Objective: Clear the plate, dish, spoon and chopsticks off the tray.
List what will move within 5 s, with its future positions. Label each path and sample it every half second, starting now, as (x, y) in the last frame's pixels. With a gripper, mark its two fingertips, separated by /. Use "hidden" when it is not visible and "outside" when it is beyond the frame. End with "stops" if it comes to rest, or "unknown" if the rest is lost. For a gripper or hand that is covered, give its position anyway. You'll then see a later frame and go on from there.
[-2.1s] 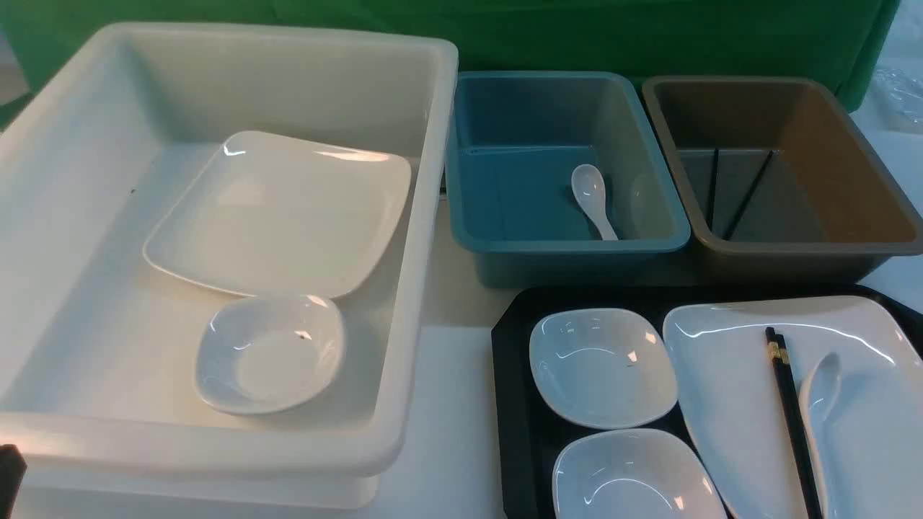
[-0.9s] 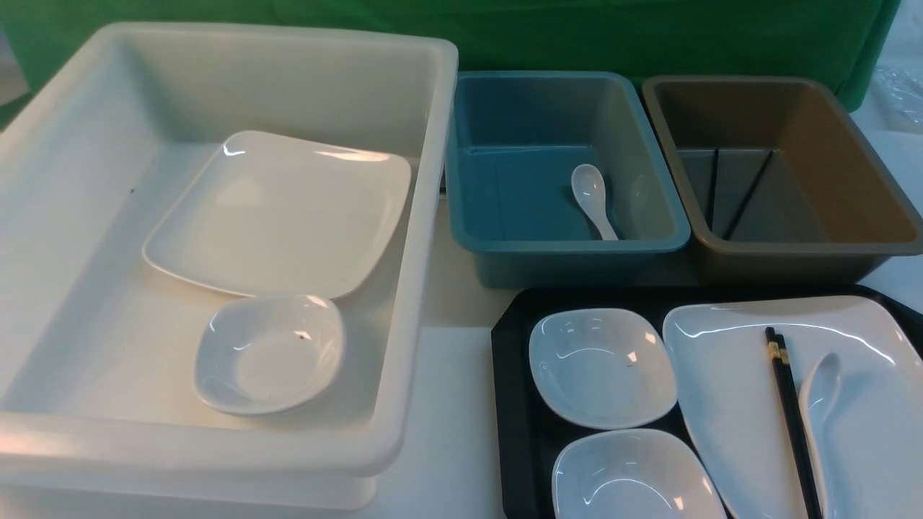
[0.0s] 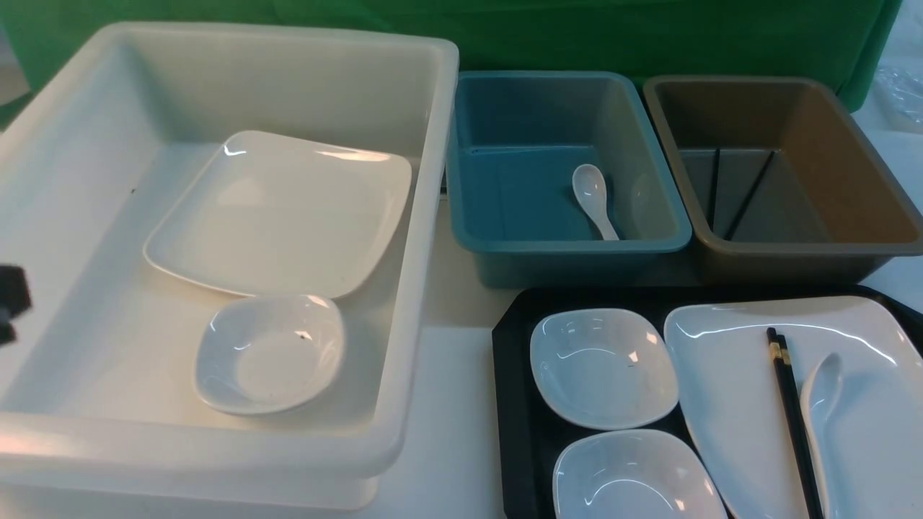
robot's left gripper: (11, 287)/(12, 287) (244, 286)/(244, 286) (563, 381)/(563, 381) (696, 384)/(697, 384) (701, 368)/(701, 368) (700, 368)/(700, 368) (699, 369)/(699, 369) (699, 369)/(699, 369) (708, 355)/(708, 355) stops
robot's right gripper: outside outside (878, 448)/(888, 449) (817, 448)/(859, 455) (804, 449)/(845, 456) (803, 446)/(842, 452) (812, 435)/(858, 440) (819, 447)/(867, 452) (816, 438)/(863, 444) (812, 432)/(859, 439) (809, 430)/(856, 437)

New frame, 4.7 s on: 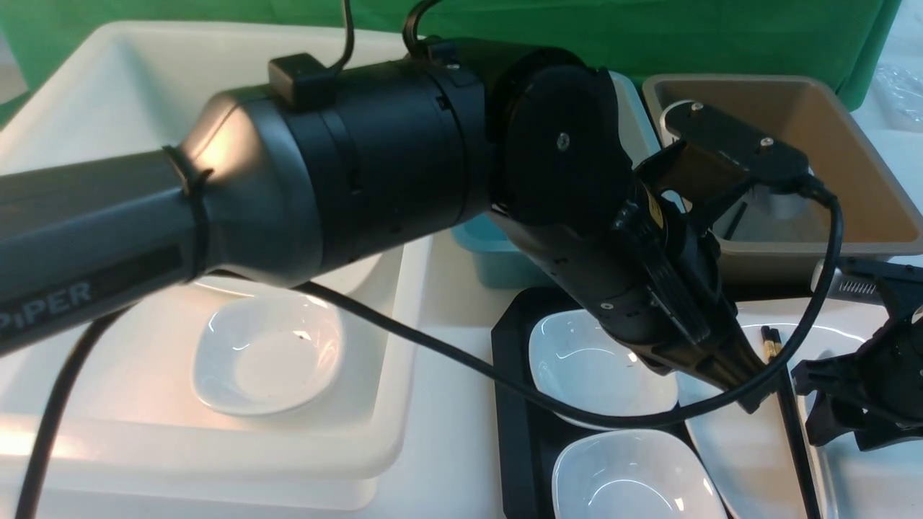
white ceramic spoon: (819, 427) (823, 430) (827, 433) (834, 383) (785, 224) (639, 136) (549, 193) (544, 205) hidden hidden (544, 205)
pair of black chopsticks: (795, 427) (795, 427) (795, 427) (795, 427) (795, 427) (795, 427) (795, 427) (795, 427) (795, 427) (797, 428) (827, 347)
robot's left gripper: (708, 356)/(708, 356) (715, 359)/(715, 360) (717, 367)/(717, 367) (710, 365)/(710, 365) (682, 255)/(682, 256) (542, 86)/(542, 86) (526, 145)/(527, 145) (536, 202)/(536, 202) (611, 401)/(611, 402) (630, 400)/(630, 400) (680, 325)/(680, 326)
robot's right gripper: (812, 432)/(859, 438) (805, 437)/(852, 444) (802, 445)/(848, 452) (829, 436)/(841, 437) (772, 209)/(781, 211) (596, 101)/(604, 103) (568, 145)/(604, 152) (861, 222)/(873, 222) (791, 411)/(857, 416) (774, 425)/(805, 426) (792, 341)/(808, 341)

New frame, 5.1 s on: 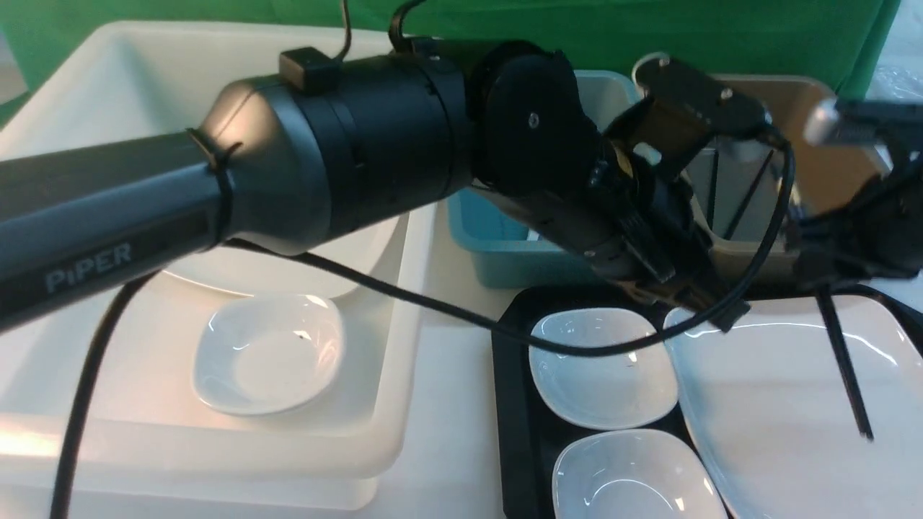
white ceramic spoon: (544, 205) (525, 203) (544, 203) hidden hidden hidden (544, 203) hidden hidden (544, 203) hidden
pair of black chopsticks: (834, 326) (809, 98) (754, 166) (749, 182) (744, 195) stops
small white dish: (637, 492) (637, 492) (637, 492) (637, 492) (637, 492) (637, 492) (636, 469) (630, 357) (623, 245) (296, 188) (223, 284)
robot's left gripper: (695, 280)/(695, 280) (691, 231)/(691, 231) (720, 105)/(720, 106) (574, 279)/(574, 279) (579, 423)/(587, 431) (557, 434)/(603, 477) (566, 466)/(594, 491) (588, 441)/(591, 443) (545, 201)/(549, 202) (180, 156)/(184, 154) (163, 302)/(166, 300)
robot's right gripper: (799, 273)/(816, 273) (797, 60)/(812, 62) (759, 100)/(790, 105) (893, 56)/(898, 56) outside outside outside outside outside (730, 101)/(731, 98) (436, 193)/(438, 190)

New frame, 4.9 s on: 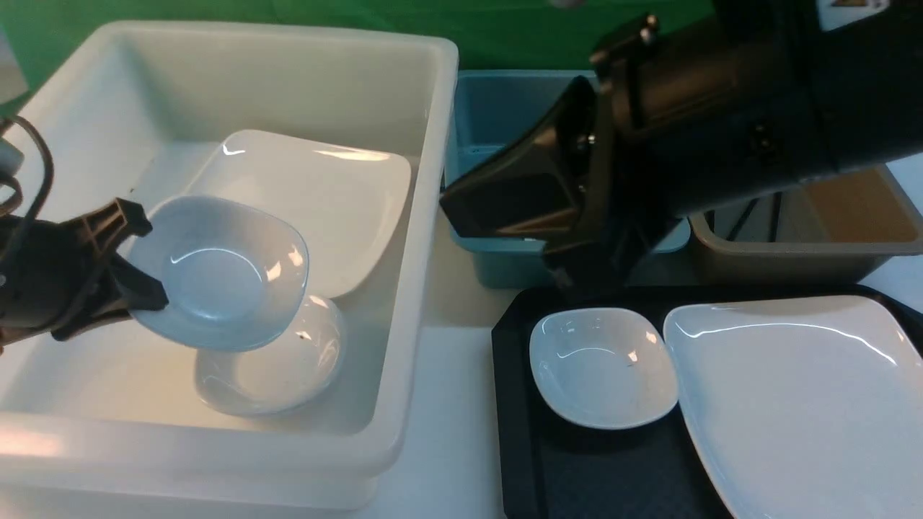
small white dish: (216, 274) (247, 322) (273, 343) (281, 343) (281, 343) (281, 343) hidden hidden hidden (281, 343) (281, 343)
small white dish: (603, 368) (603, 368) (603, 368) (603, 368) (603, 368) (603, 368) (599, 365) (579, 351) (538, 226) (491, 30) (325, 136)
black serving tray: (736, 425) (736, 425) (736, 425) (736, 425) (736, 425) (736, 425) (735, 425) (721, 427) (712, 428) stops
robot's left gripper: (156, 296)/(159, 293) (204, 342)/(222, 329) (159, 342)/(208, 318) (340, 160)/(341, 160) (589, 335)/(595, 339) (582, 382)/(621, 435) (583, 395)/(611, 444) (601, 401)/(611, 416) (645, 329)/(647, 332) (549, 11)/(552, 13) (293, 170)/(296, 172)
robot's right gripper: (457, 204)/(459, 201) (413, 200)/(416, 197) (466, 223)/(469, 220) (779, 187)/(782, 185) outside (916, 381)/(919, 380) (905, 378)/(908, 377) (841, 372)/(844, 371) (860, 300)/(862, 298) outside (732, 157)/(734, 156)

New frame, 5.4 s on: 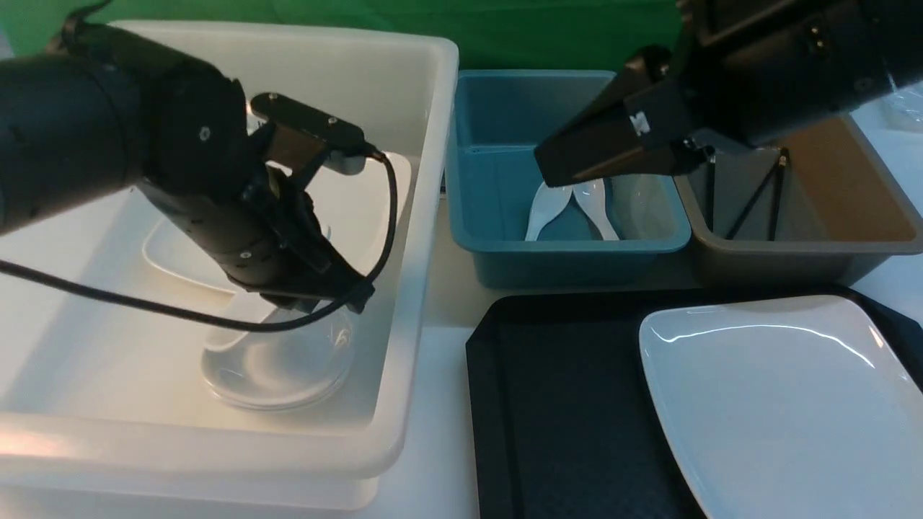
small white dish: (277, 313) (281, 337) (278, 338) (274, 339) (274, 339) hidden hidden (274, 339) stops
large white square plate: (793, 420) (793, 420) (793, 420) (793, 420) (793, 420) (793, 420) (799, 431) (801, 420) (785, 360) (748, 273) (505, 79)
robot's left gripper: (313, 291)/(315, 293) (300, 302)/(326, 317) (319, 228)/(371, 243) (600, 247)/(601, 247) (643, 312)/(691, 330) (642, 323)/(699, 344) (658, 341)/(687, 351) (684, 323)/(697, 327) (702, 237)/(706, 238) (659, 104)/(664, 105) outside
robot's right gripper: (551, 162)/(553, 161) (544, 152)/(546, 151) (797, 102)/(800, 102) outside outside outside outside outside outside outside (873, 60)/(875, 59)

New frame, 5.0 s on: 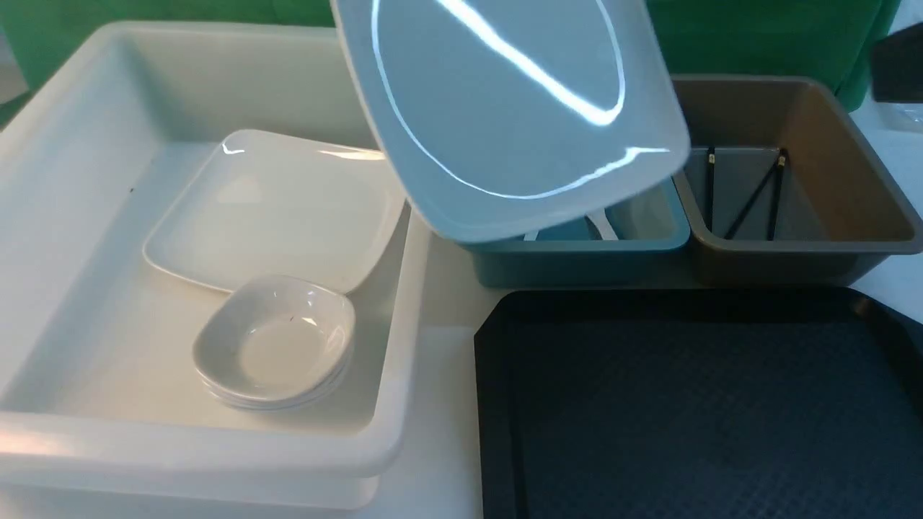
large white square plate: (505, 79) (345, 107) (221, 157) (253, 182) (282, 200) (293, 206) stops
robot's left gripper: outside (87, 42)/(89, 40) (91, 156)/(93, 154) (141, 189)/(144, 187) (152, 239)/(177, 217) (159, 189)/(181, 178) (240, 19)/(240, 19) (147, 103)/(147, 104) (95, 394)/(95, 394) (79, 378)/(79, 379) (43, 362)/(44, 362)
robot's right gripper: (873, 60)/(875, 59) (565, 50)/(569, 47) (427, 74)/(431, 72) (423, 79)/(427, 77) (424, 80)/(427, 78) (433, 86)/(437, 85) outside outside outside stops

